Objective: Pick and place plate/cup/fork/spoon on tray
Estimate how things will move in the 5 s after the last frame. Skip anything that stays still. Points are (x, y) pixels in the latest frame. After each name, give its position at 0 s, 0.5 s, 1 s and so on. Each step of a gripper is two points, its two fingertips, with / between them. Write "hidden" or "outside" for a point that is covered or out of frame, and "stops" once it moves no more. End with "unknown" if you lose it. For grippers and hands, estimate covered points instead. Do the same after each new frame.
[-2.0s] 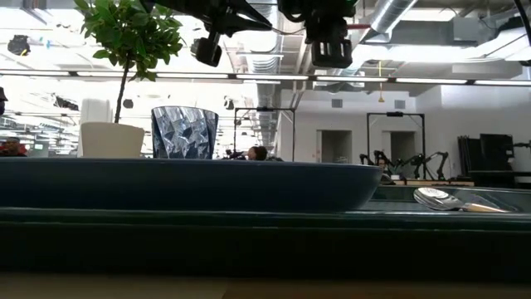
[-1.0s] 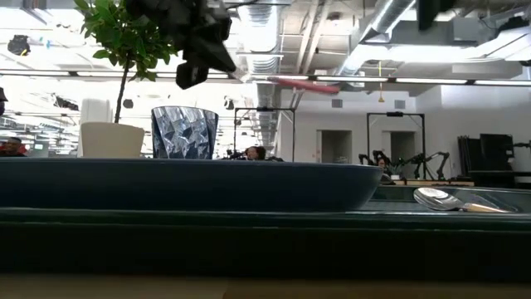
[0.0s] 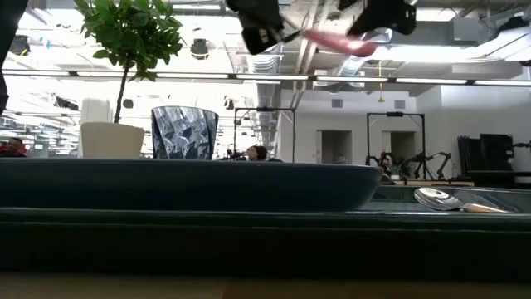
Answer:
fork with pink handle: (327, 40) (344, 33) (361, 26) (363, 28) (364, 38) (398, 63) (426, 100) (444, 155) (455, 191) (452, 197) (447, 202)
robot's left gripper: (277, 27)/(277, 27) (299, 13)/(299, 13) (301, 11)/(301, 11) (301, 12)/(301, 12) (305, 13)/(305, 13) (311, 29)/(311, 20) outside outside outside stops
robot's right gripper: (337, 6)/(346, 36) (324, 7)/(330, 42) (316, 11)/(321, 39) (314, 16)/(316, 27) (316, 19)/(316, 19) (340, 39)/(340, 39) (404, 107)/(404, 107) (408, 132)/(408, 132) (404, 170)/(404, 170) (404, 170)/(408, 177) (403, 168)/(407, 175)

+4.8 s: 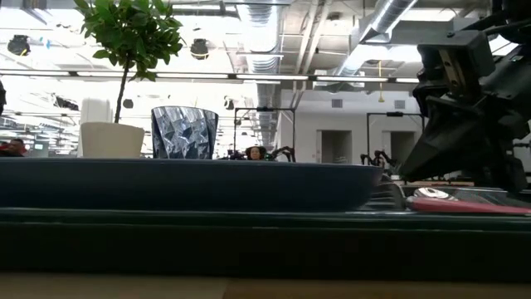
robot's right gripper: (404, 169)/(407, 176) (392, 114)/(394, 120) (397, 146)/(397, 147) (417, 178)/(417, 178) (400, 171)/(400, 171) (411, 185)/(411, 186) (392, 170)/(392, 170) (399, 195)/(399, 195) (402, 168)/(407, 172) (406, 162)/(415, 164) (406, 183)/(413, 183)

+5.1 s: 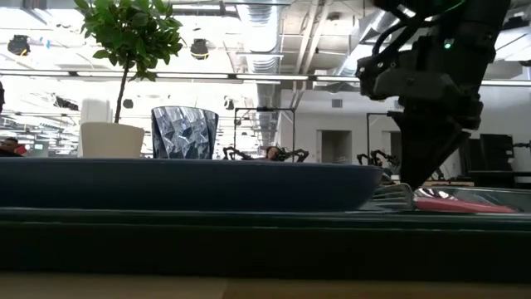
fork with pink handle: (440, 202) (437, 202) (438, 202) (441, 202) (446, 202) (451, 202) (449, 203) (435, 205) stops
spoon with tan handle: (460, 203) (460, 203) (461, 203) (465, 203) (469, 203) (474, 203) (476, 203) stops
robot's right gripper: (406, 187)/(414, 186) (394, 160)/(403, 162) (384, 184)/(398, 182) (389, 194)/(390, 194) (360, 154)/(360, 154) (369, 167)/(369, 167) (370, 175)/(378, 183) (383, 163)/(394, 170) (437, 173)/(446, 171) (438, 181)/(445, 177) (436, 189)/(444, 186)

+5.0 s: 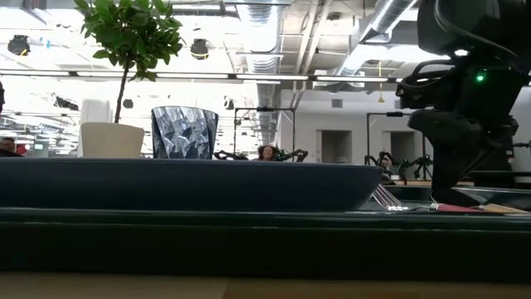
robot's left gripper: outside outside outside outside outside outside outside outside (146, 17)/(143, 5) (137, 88)/(133, 78) (138, 81)/(133, 72)
robot's right gripper: (436, 189)/(443, 186) (430, 191)/(438, 188) (370, 160)/(376, 161) (343, 169)/(349, 170) (351, 185)/(357, 185) (359, 189)/(365, 188) (330, 30)/(334, 37) (395, 6)/(395, 18) (414, 41)/(413, 52) (410, 78)/(409, 88) (409, 86)/(410, 93)

